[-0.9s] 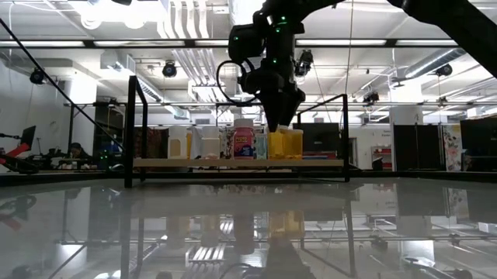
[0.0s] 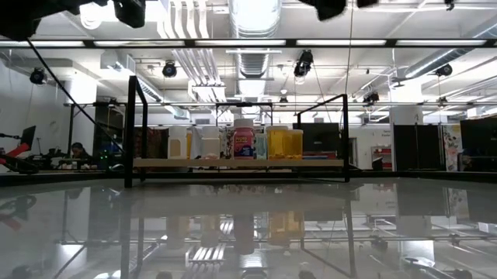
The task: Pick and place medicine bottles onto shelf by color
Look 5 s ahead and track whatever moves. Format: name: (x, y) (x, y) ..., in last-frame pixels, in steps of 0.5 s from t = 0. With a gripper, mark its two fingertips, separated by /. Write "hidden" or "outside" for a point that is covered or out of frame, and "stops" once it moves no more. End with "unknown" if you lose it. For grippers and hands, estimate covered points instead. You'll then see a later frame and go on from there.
robot's left gripper: outside outside (101, 15)/(101, 15) (108, 38)/(107, 38) (110, 52)/(110, 52) (112, 64)/(111, 64) (112, 76)/(112, 76) (112, 87)/(112, 87) (112, 97)/(112, 97) (111, 109)/(111, 109) (109, 124)/(108, 124)
robot's right gripper: outside outside/(351, 8) (389, 6)/(379, 10) (378, 9)/(378, 11) (375, 26)/(376, 30) (392, 76)/(386, 77) (399, 84)/(390, 84) (402, 77)/(393, 74) (445, 51)/(425, 53) (439, 59)/(421, 56) (439, 58)/(421, 56)

